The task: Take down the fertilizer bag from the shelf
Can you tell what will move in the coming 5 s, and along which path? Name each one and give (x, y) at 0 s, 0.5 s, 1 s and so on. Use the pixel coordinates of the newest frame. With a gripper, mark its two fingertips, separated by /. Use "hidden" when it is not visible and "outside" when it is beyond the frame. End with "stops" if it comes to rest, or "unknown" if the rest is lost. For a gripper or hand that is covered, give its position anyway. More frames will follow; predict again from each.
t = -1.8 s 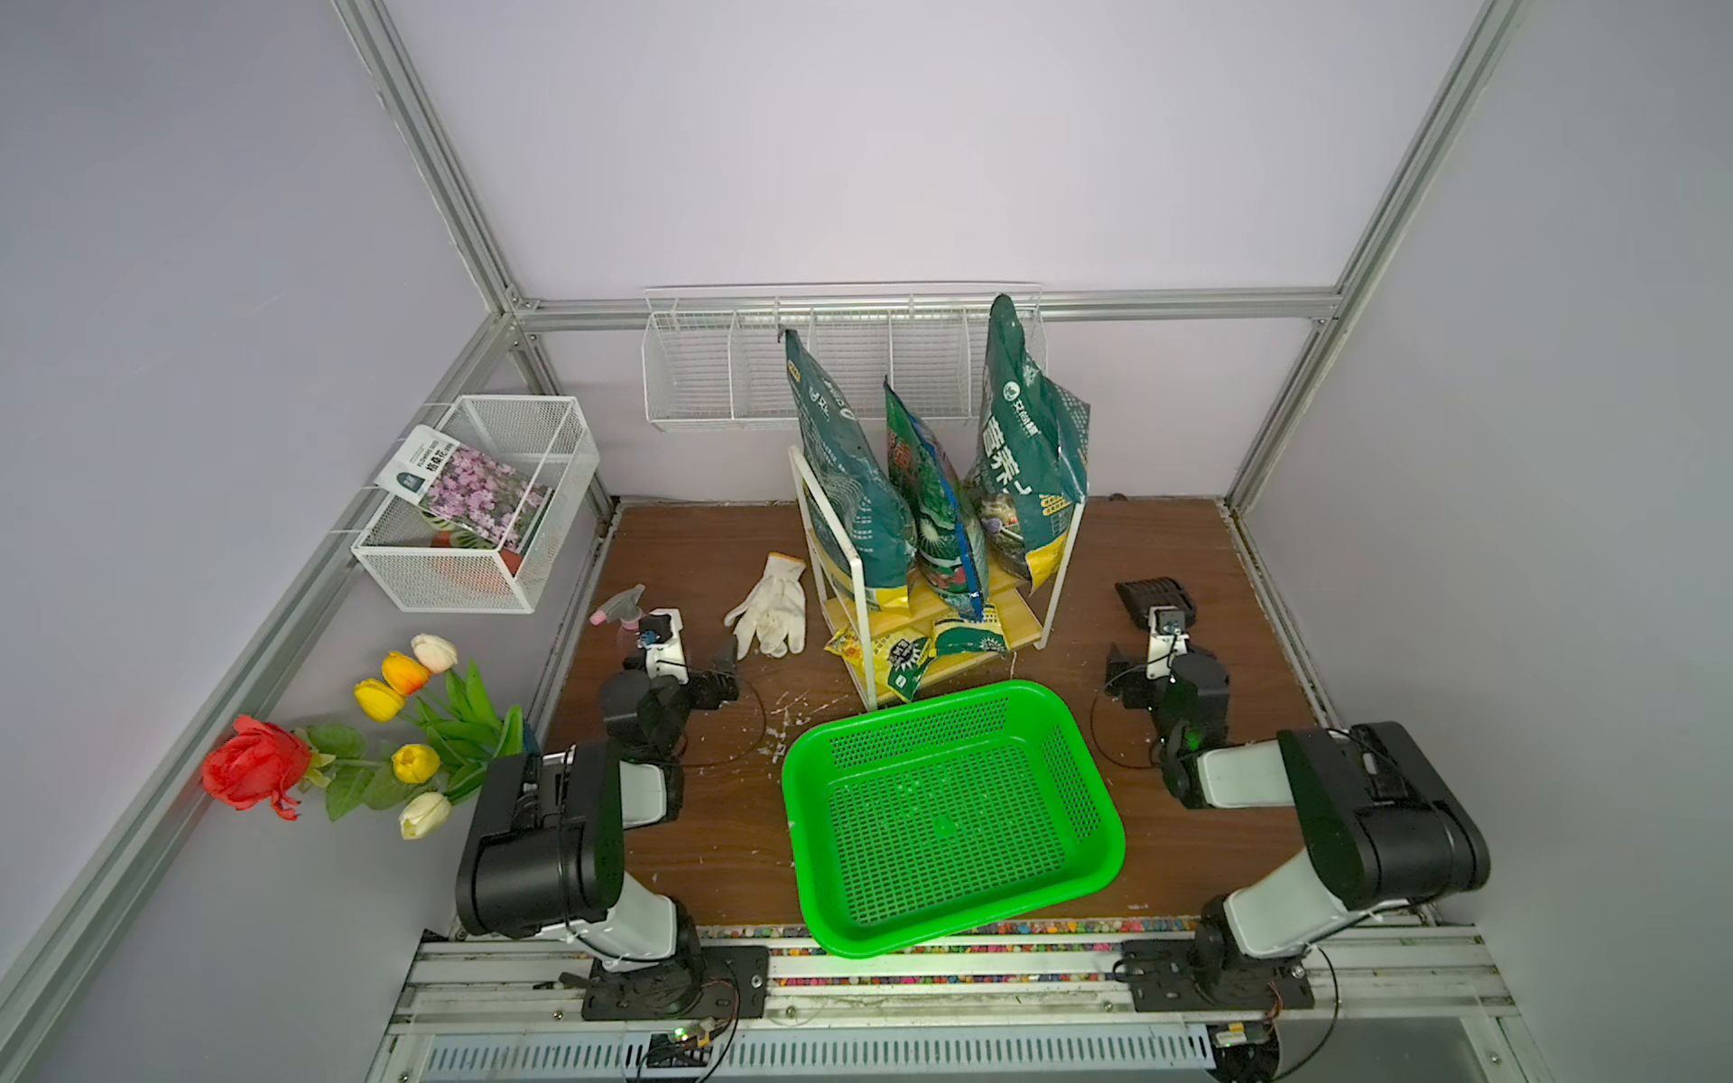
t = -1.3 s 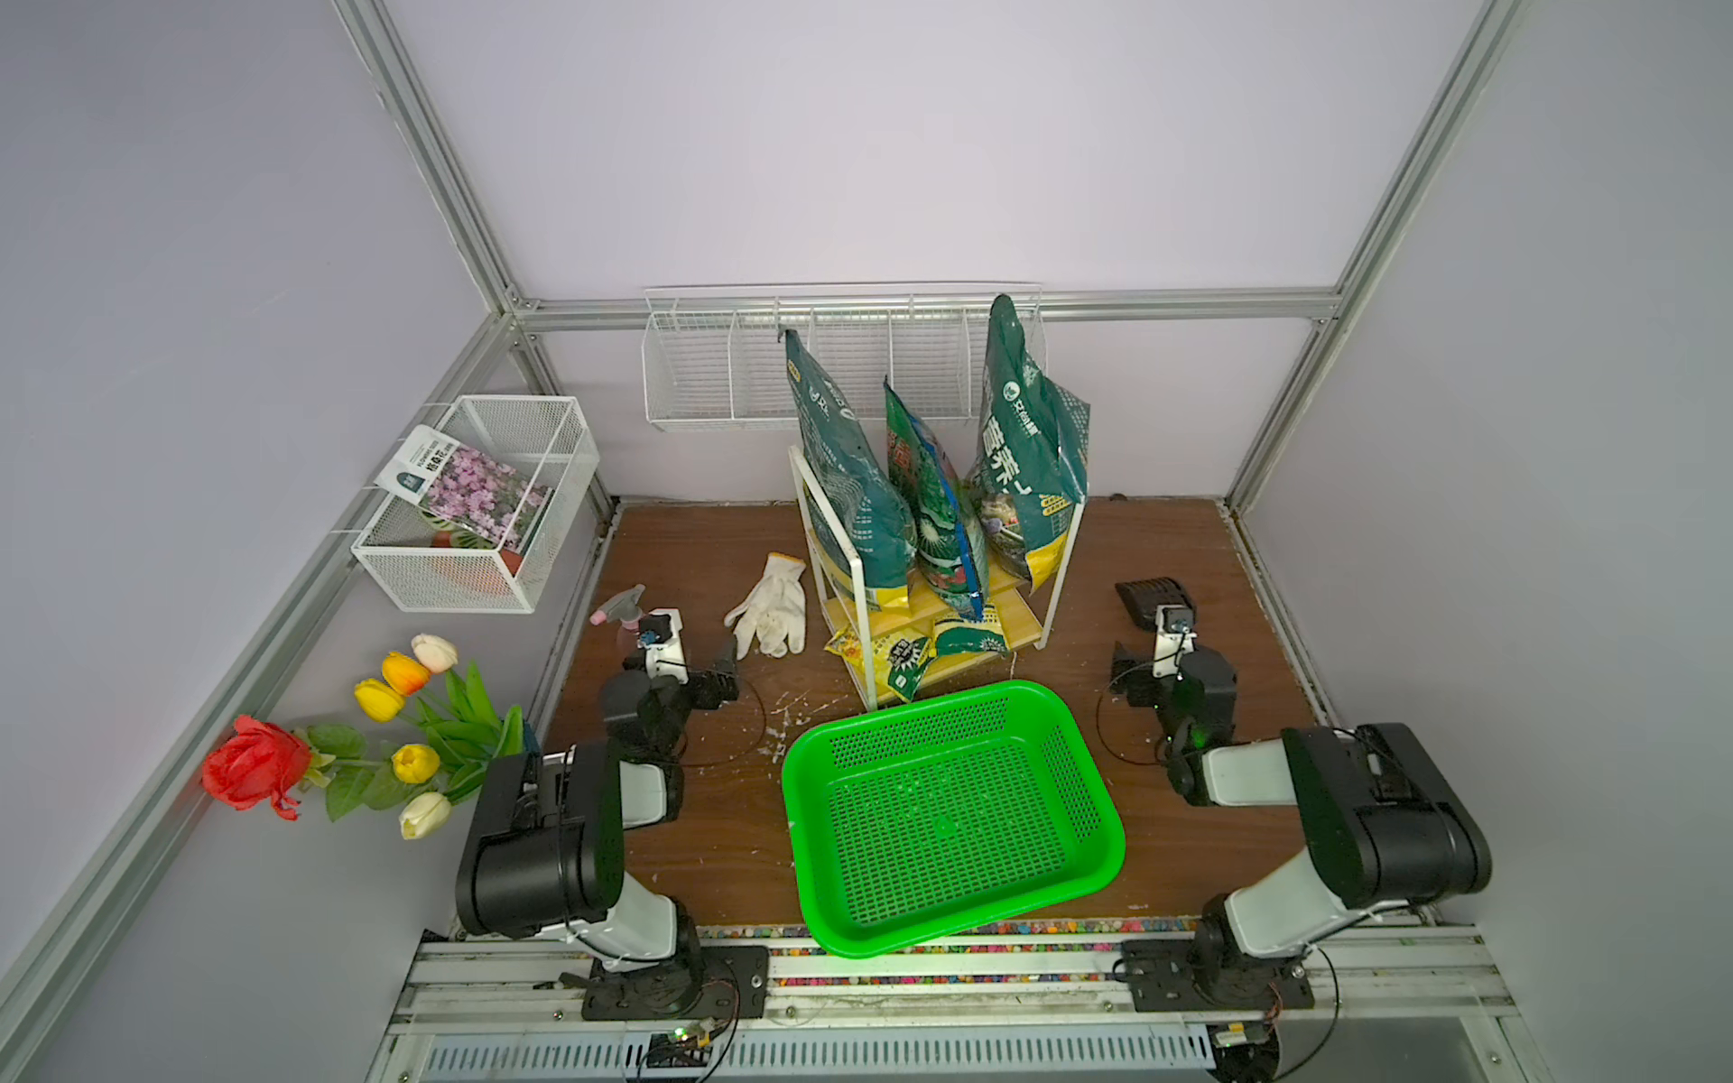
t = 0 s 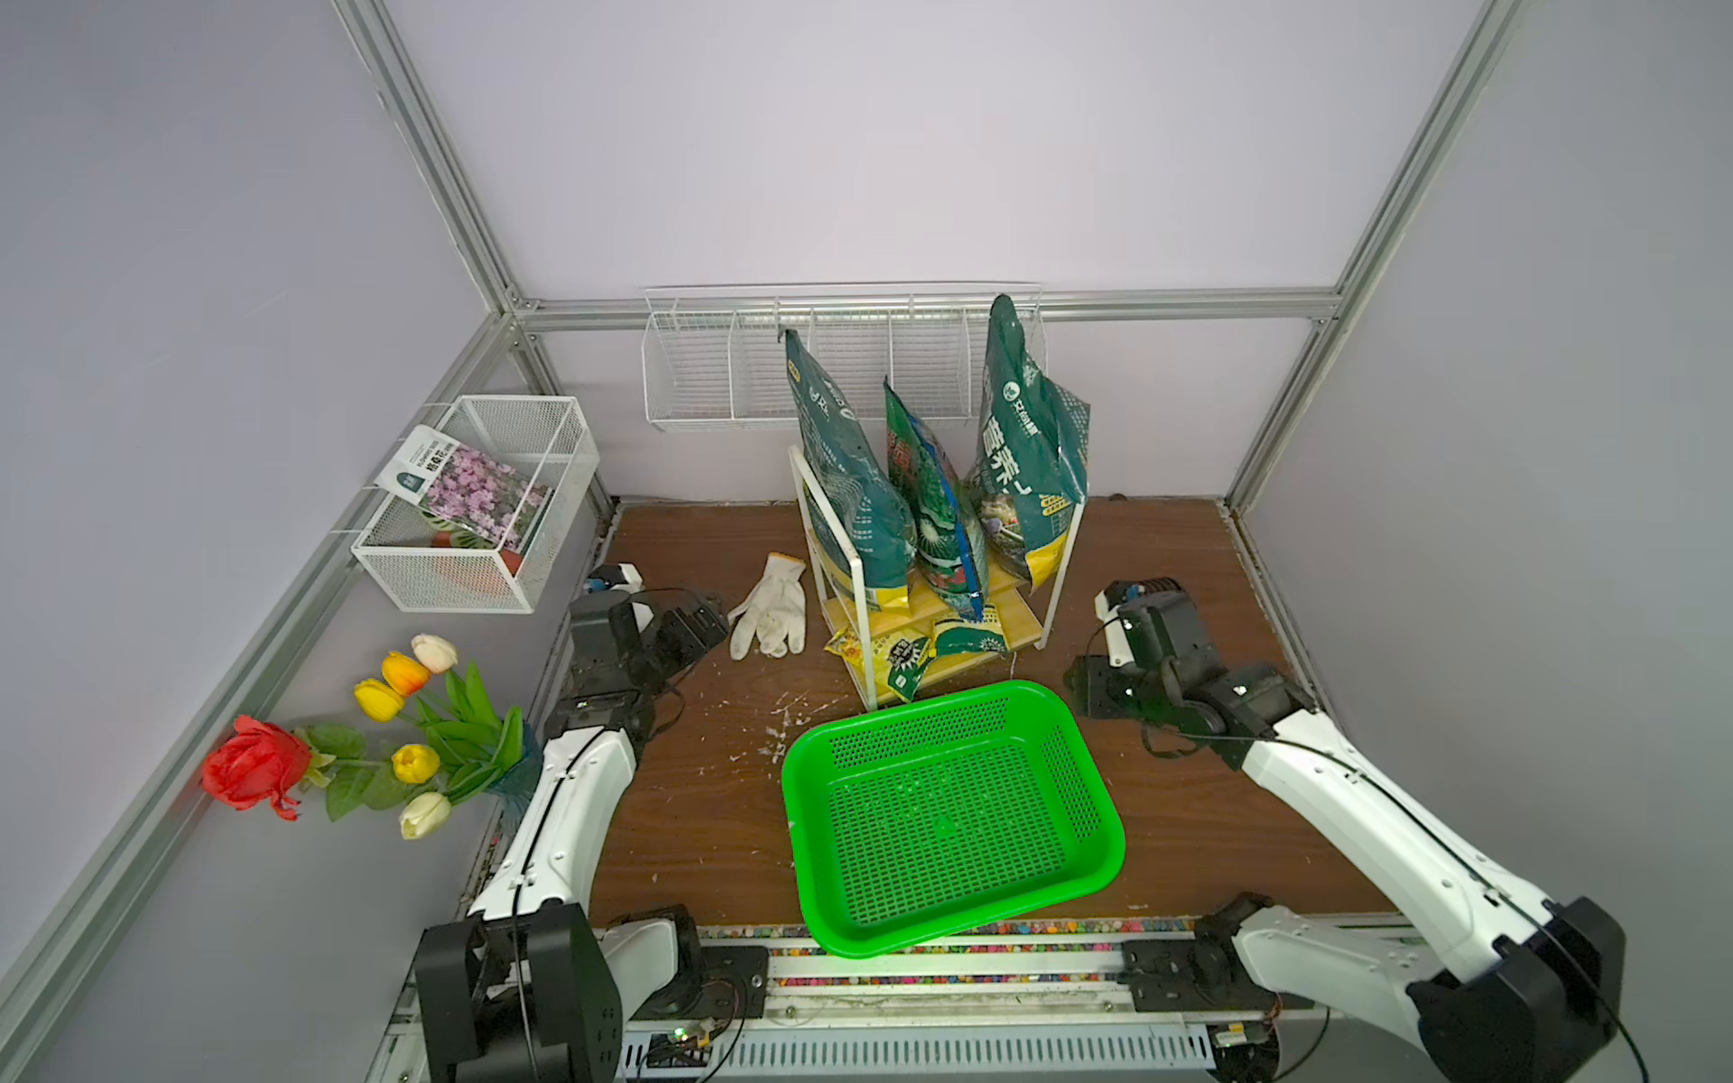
green plastic basket: (953, 815) (947, 803) (948, 790) (978, 776) (999, 769) stops
robot's right gripper: (1067, 678)/(1103, 678) (1058, 736)/(1084, 737) (1067, 733)/(1079, 733) (1101, 705)/(1113, 703) (1092, 652)/(1132, 647) (1107, 543)/(1161, 537) (1066, 459)/(1129, 446) (1001, 432)/(1065, 411) (1008, 433)/(1044, 419) (1024, 424)/(1025, 423) (1017, 424)/(1018, 423)

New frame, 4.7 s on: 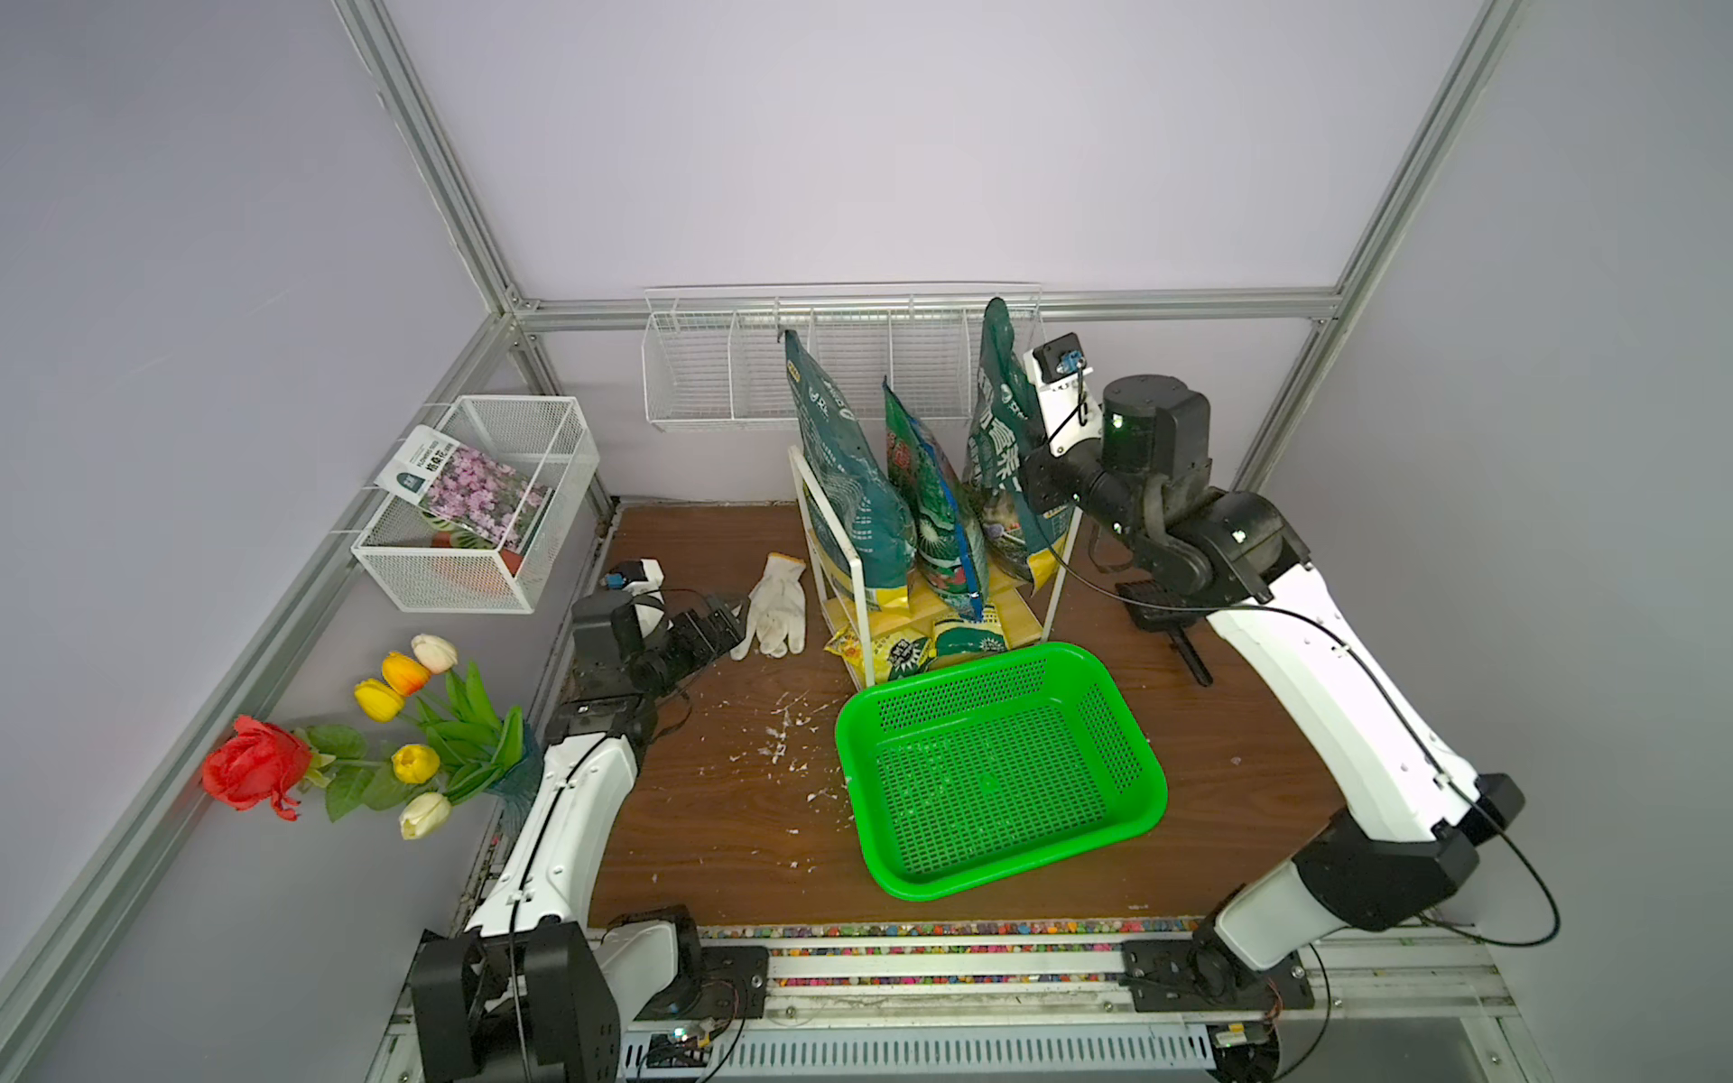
large dark green fertilizer bag with white lettering: (1018, 455) (1013, 460) (1029, 482) (1051, 519) (1079, 562) (1103, 616) (1100, 669) (1088, 684) (1085, 695) stops
robot's left gripper: (700, 627)/(747, 600) (700, 627)/(747, 599) (700, 627)/(747, 599) (700, 627)/(747, 599) (700, 627)/(746, 600) (729, 643)/(777, 619) (771, 677)/(818, 654) stops
robot's right gripper: (1024, 424)/(1026, 423) (1023, 425)/(1025, 425) (1052, 439)/(1054, 438) (1089, 473)/(1091, 472) (1143, 513)/(1144, 512) (1145, 578)/(1147, 577) (1141, 625)/(1143, 625) (1114, 640)/(1115, 640) (1110, 648)/(1111, 647) (1102, 649)/(1129, 633) (1085, 635)/(1140, 605)

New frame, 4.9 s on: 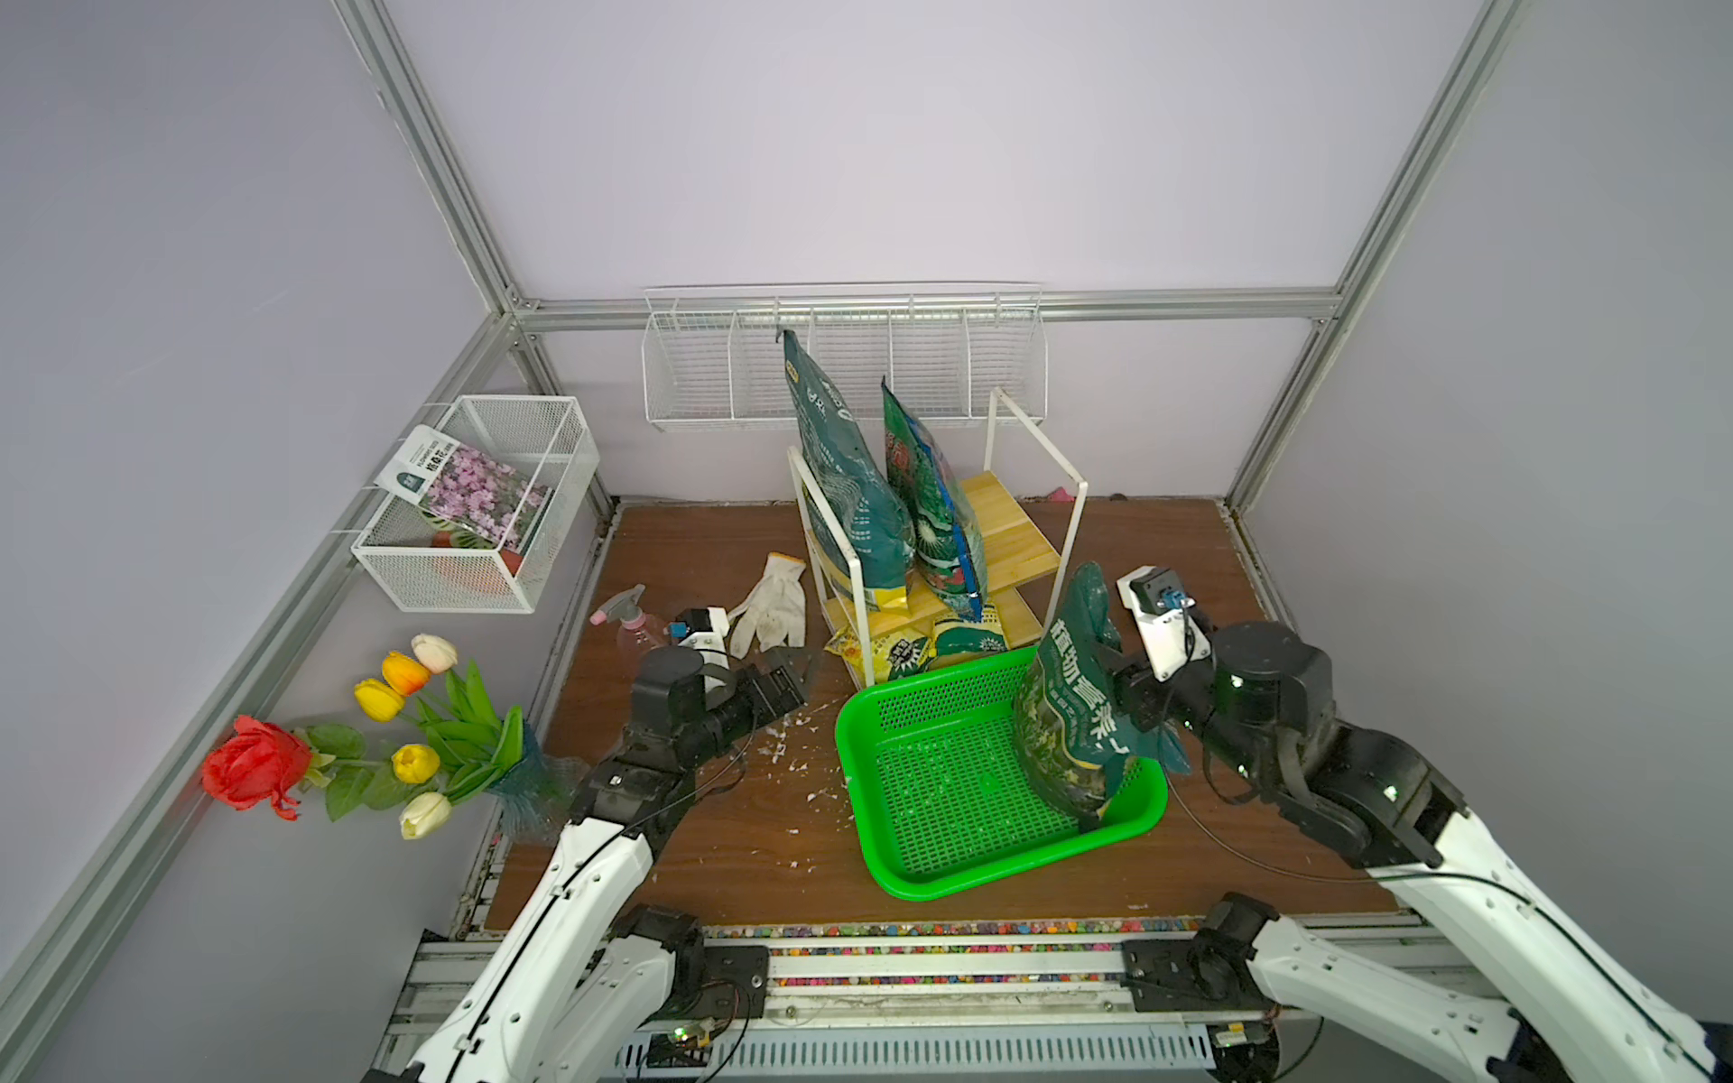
small green fertilizer bag with blue edges: (934, 506) (934, 506) (934, 506) (934, 506) (934, 506) (938, 506) (942, 505) (947, 504) (982, 525) (1002, 570) (997, 635)
robot's right gripper: (1089, 640)/(1140, 613) (1062, 582)/(1120, 548) (982, 522)/(1031, 487) (932, 480)/(976, 451) (902, 483)/(942, 458) (918, 470)/(922, 468) (931, 461)/(932, 461) (943, 448)/(944, 447) (996, 460)/(997, 460) (1025, 513)/(1026, 512) (1011, 579)/(1012, 578)

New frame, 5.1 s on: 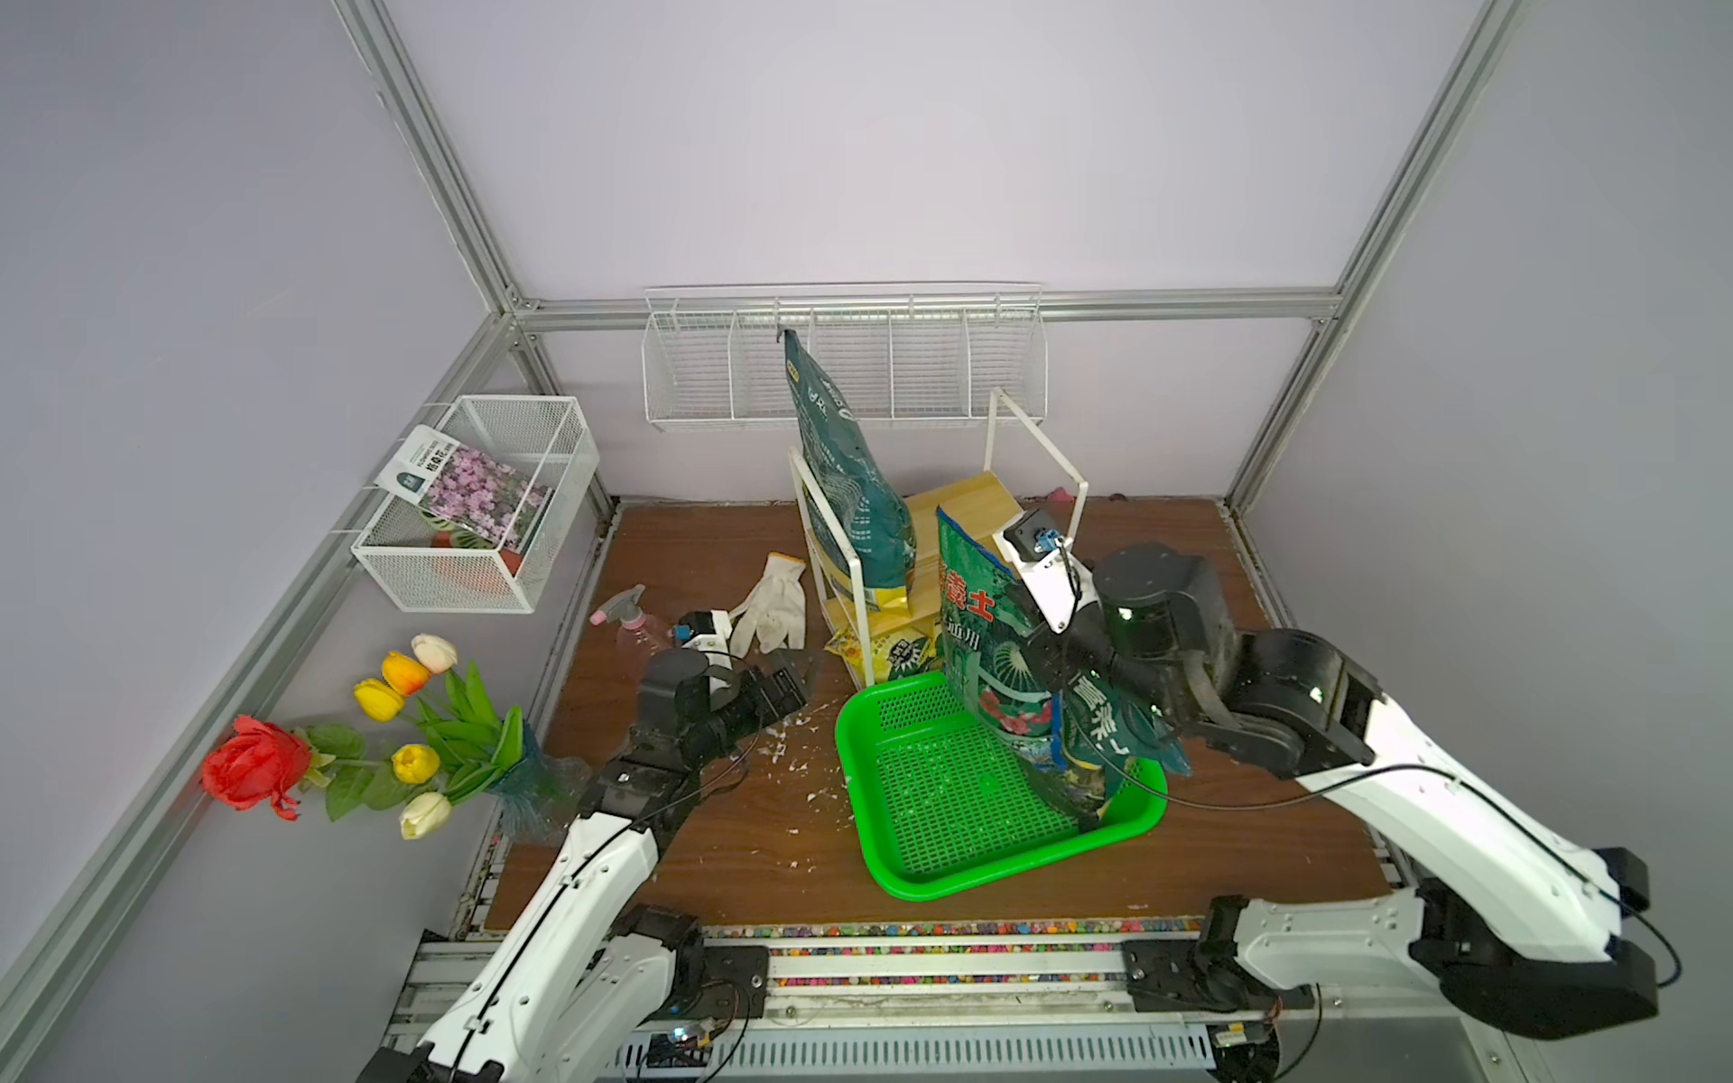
small green fertilizer bag with blue edges: (999, 647) (1015, 680) (1005, 699) (1000, 717) (989, 739) (950, 777) (912, 815) stops
robot's right gripper: (1010, 587)/(1011, 586) (1030, 626)/(1031, 625) (1017, 649)/(1018, 648) (1016, 681)/(1017, 681) (1003, 689)/(1023, 678) (974, 654)/(1021, 627) (896, 568)/(956, 520) (838, 544)/(904, 484) (811, 499)/(881, 441) (816, 489)/(875, 440) (829, 472)/(853, 451)

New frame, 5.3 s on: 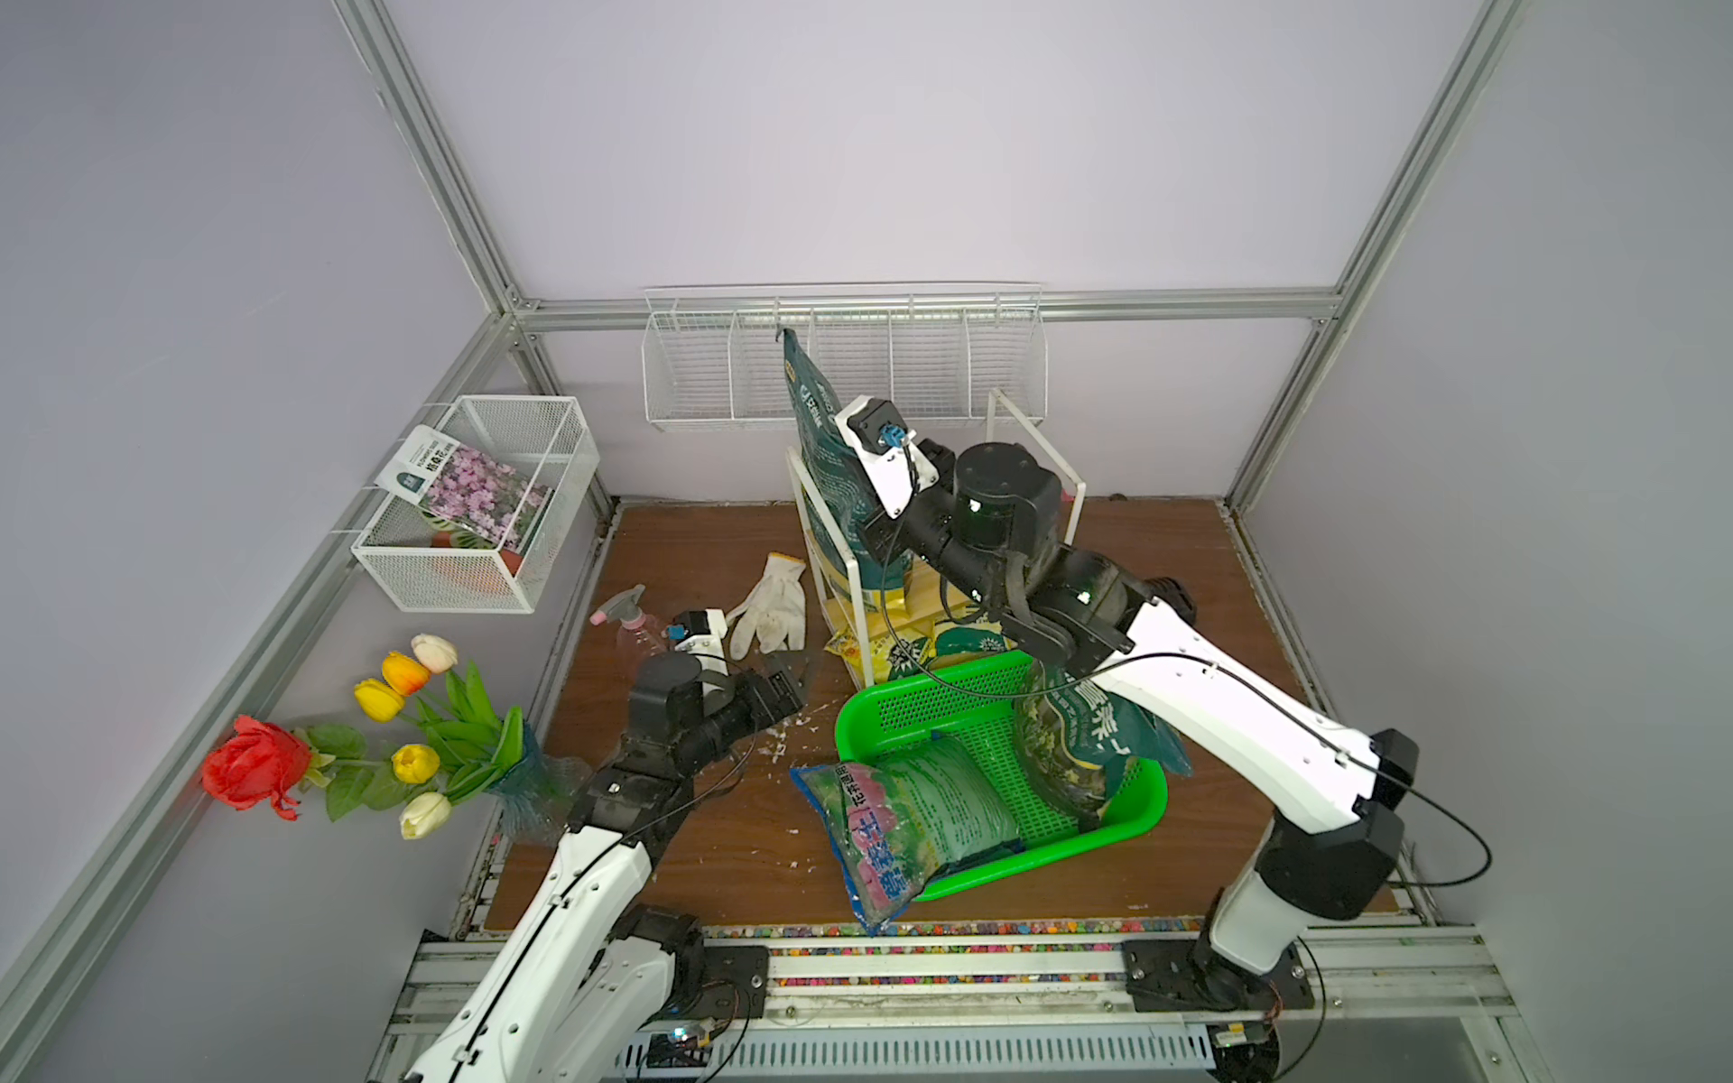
large teal fertilizer bag with yellow base: (848, 477) (852, 473) (864, 473) (890, 494) (929, 525) (963, 563) (975, 617) (986, 671) (996, 682) (1007, 682) (1016, 682)
robot's left gripper: (763, 677)/(812, 656) (763, 678)/(812, 657) (762, 681)/(811, 660) (762, 681)/(811, 660) (765, 689)/(815, 668) (761, 710)/(813, 689) (764, 711)/(815, 689) (768, 706)/(817, 682) (767, 705)/(817, 682) (775, 713)/(823, 690) (772, 769)/(821, 746)
robot's right gripper: (843, 456)/(844, 456) (841, 451)/(842, 450) (859, 434)/(861, 433) (887, 435)/(888, 434) (955, 459)/(956, 457) (999, 504)/(1001, 502) (1011, 566)/(1012, 565) (996, 607)/(997, 605) (1021, 626)/(1023, 624) (1026, 646)/(1028, 645) (1027, 672)/(1062, 650)

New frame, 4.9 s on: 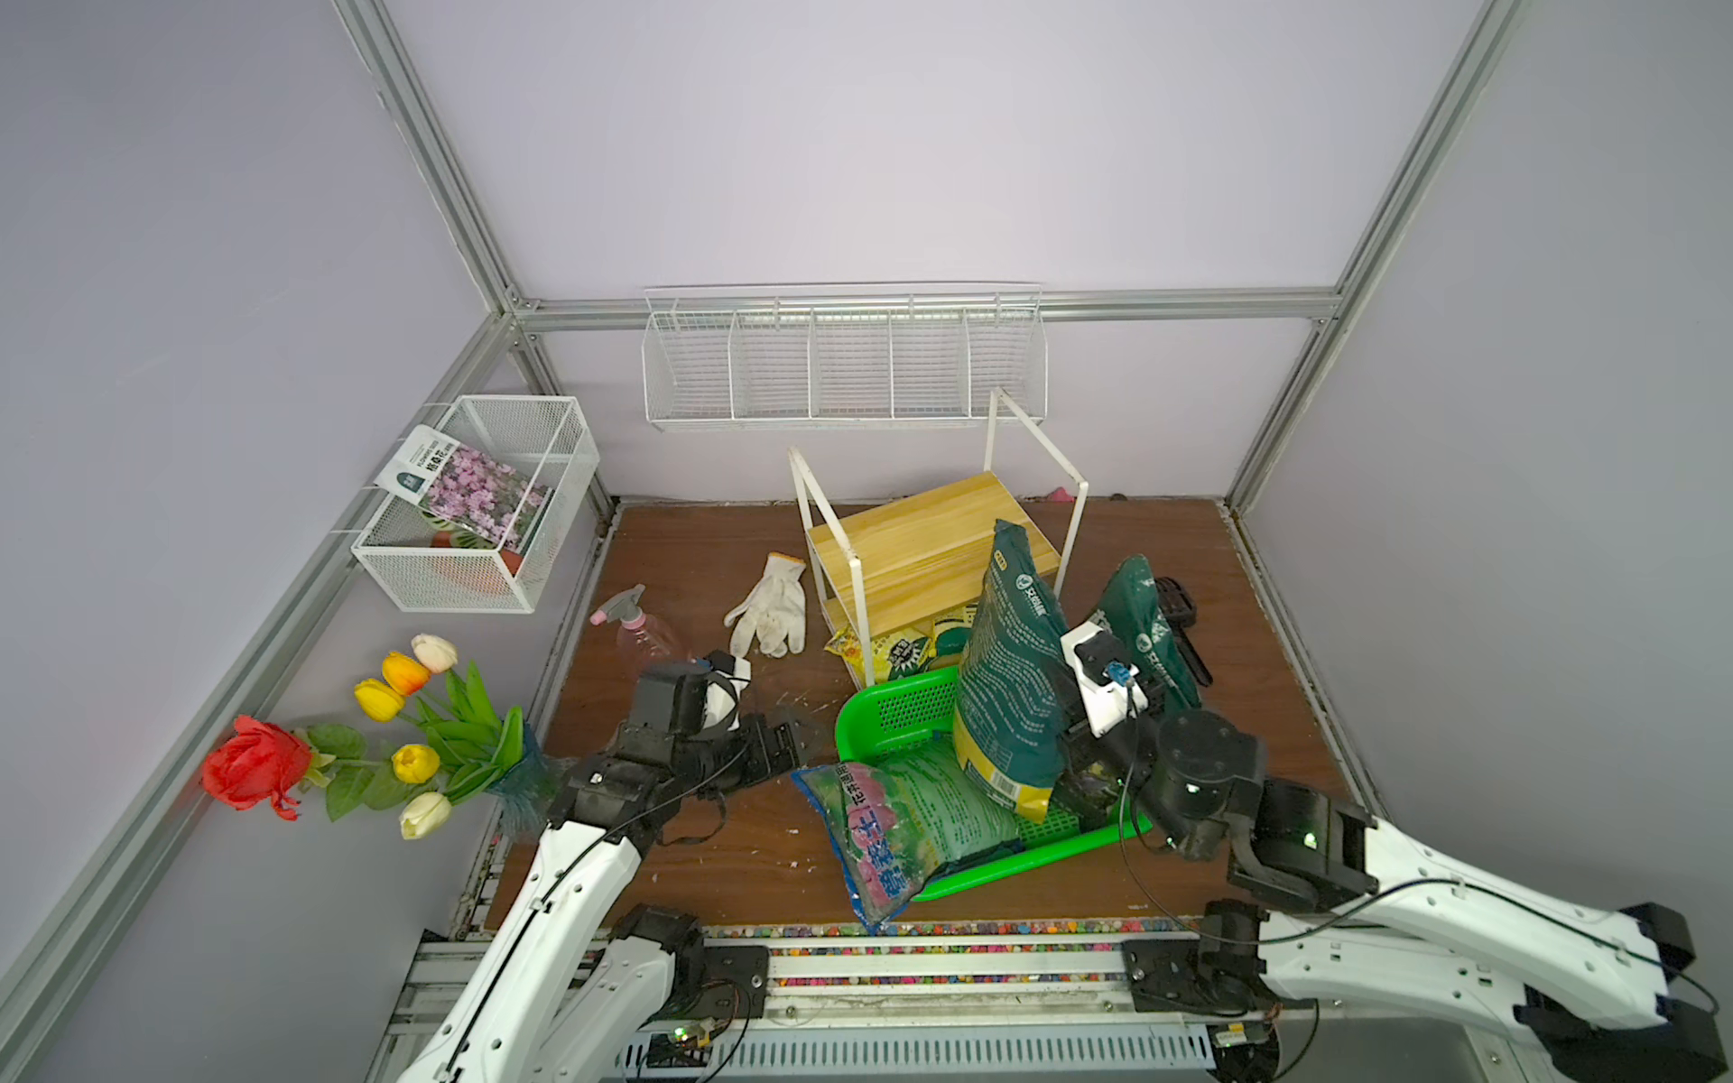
small green fertilizer bag with blue edges: (904, 823) (907, 823) (910, 821) (913, 819) (906, 801) (896, 780) stops
large teal fertilizer bag with yellow base: (1015, 682) (1018, 682) (1020, 682) (1024, 684) (1005, 707) (978, 736) stops
robot's left gripper: (775, 753)/(823, 731) (787, 783)/(826, 757) (819, 777)/(852, 754) (840, 752)/(840, 752) (843, 699)/(843, 699) (835, 693)/(864, 672) (788, 605)/(832, 598) (822, 580)/(858, 580) (865, 572)/(873, 574) (854, 563)/(858, 564) (804, 551)/(808, 552)
robot's right gripper: (1042, 660)/(1058, 650) (1012, 666)/(1066, 632) (1025, 634)/(1090, 594) (1033, 617)/(1103, 575) (1033, 617)/(1103, 575) (1033, 618)/(1103, 575) (1035, 620)/(1105, 578) (1045, 618)/(1116, 577) (1036, 619)/(1106, 577) stops

